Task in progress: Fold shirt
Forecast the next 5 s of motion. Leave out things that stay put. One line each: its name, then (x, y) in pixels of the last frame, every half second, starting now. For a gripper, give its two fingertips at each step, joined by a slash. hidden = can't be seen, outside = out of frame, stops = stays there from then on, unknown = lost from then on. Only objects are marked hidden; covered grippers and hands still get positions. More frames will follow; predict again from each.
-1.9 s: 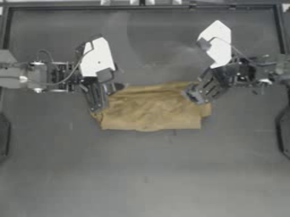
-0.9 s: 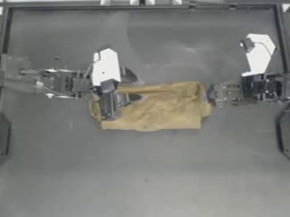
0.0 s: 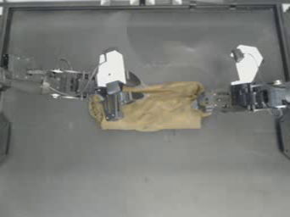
tan shirt: (151, 107) (150, 107) (148, 106) (147, 107) (151, 108) (153, 107) (155, 106) (156, 105) stops
robot's left gripper: (146, 79)/(149, 104) (146, 80)/(148, 105) (143, 83)/(146, 107) (144, 85)/(146, 110) (150, 101)/(151, 125) (154, 107)/(155, 129) (165, 109)/(166, 130) (171, 109)/(172, 131) (160, 93)/(161, 117) (137, 98)/(139, 121) (138, 106)/(140, 127)
robot's right gripper: (191, 105)/(212, 106) (183, 109)/(203, 109) (183, 111)/(195, 111) (186, 113)/(187, 113) (190, 110)/(191, 110) (188, 103)/(189, 103) (183, 95)/(184, 95) (182, 89)/(183, 88) (188, 90)/(189, 90) (188, 90)/(189, 89) (186, 86)/(187, 85)

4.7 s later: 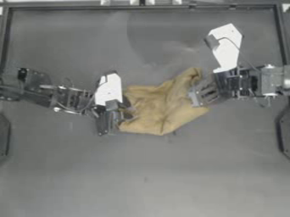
tan shirt: (157, 104) (157, 102) (155, 101) (154, 101) (152, 102) (150, 104) stops
robot's left gripper: (136, 101)/(138, 123) (143, 106)/(145, 127) (151, 107)/(152, 128) (146, 101)/(147, 123) (126, 87)/(129, 111) (112, 88)/(115, 111) (106, 89)/(110, 112) (101, 86)/(105, 109) (110, 73)/(115, 98) (140, 67)/(146, 91) (152, 74)/(157, 97)
robot's right gripper: (188, 90)/(189, 89) (180, 83)/(181, 83) (163, 84)/(164, 83) (159, 87)/(160, 87) (155, 90)/(156, 89) (141, 94)/(143, 93) (123, 103)/(145, 92) (112, 108)/(136, 91) (130, 108)/(153, 88) (157, 102)/(177, 84) (165, 102)/(184, 84)

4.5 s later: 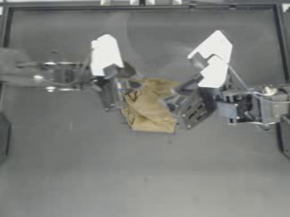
tan shirt: (149, 105) (148, 105) (148, 105) (147, 110) (147, 116) (147, 116) (145, 119) (142, 127) (140, 135) stops
robot's left gripper: (139, 67)/(145, 92) (152, 74)/(157, 97) (143, 90)/(148, 111) (139, 108)/(143, 130) (140, 116)/(142, 138) (138, 116)/(141, 138) (138, 118)/(141, 139) (132, 129)/(134, 152) (131, 135)/(133, 157) (134, 121)/(136, 145) (138, 113)/(140, 137)
robot's right gripper: (156, 102)/(177, 84) (165, 102)/(184, 84) (163, 104)/(181, 84) (155, 108)/(171, 87) (158, 118)/(172, 97) (158, 127)/(171, 107) (154, 135)/(166, 114) (153, 148)/(164, 126) (151, 154)/(161, 129) (149, 149)/(158, 126) (150, 151)/(158, 125)

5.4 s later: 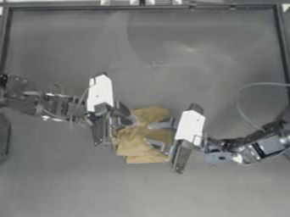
robot's left gripper: (136, 114)/(137, 135) (133, 116)/(134, 136) (134, 123)/(135, 142) (134, 119)/(134, 141) (136, 132)/(135, 155) (131, 138)/(130, 161) (130, 146)/(129, 167) (130, 148)/(129, 169) (132, 138)/(131, 161) (130, 128)/(130, 150) (124, 125)/(124, 148)
robot's right gripper: (146, 148)/(155, 122) (142, 149)/(151, 125) (138, 151)/(147, 127) (141, 141)/(151, 116) (144, 128)/(155, 105) (145, 129)/(156, 106) (147, 135)/(158, 113) (147, 136)/(158, 114) (145, 136)/(155, 111) (153, 142)/(160, 116) (164, 148)/(169, 122)

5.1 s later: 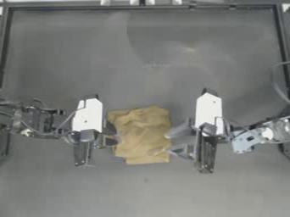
robot's left gripper: (123, 125)/(122, 148) (118, 124)/(117, 147) (111, 119)/(111, 142) (106, 114)/(106, 137) (84, 109)/(85, 132) (74, 107)/(75, 130) (65, 104)/(65, 127) (57, 100)/(57, 124) (53, 99)/(53, 122) (45, 96)/(45, 120) (34, 96)/(34, 120)
robot's right gripper: (166, 151)/(170, 124) (174, 153)/(177, 126) (183, 146)/(186, 120) (190, 142)/(191, 116) (198, 140)/(198, 113) (205, 138)/(203, 110) (213, 132)/(212, 104) (221, 130)/(218, 102) (226, 128)/(222, 100) (230, 127)/(226, 98) (236, 124)/(232, 95)

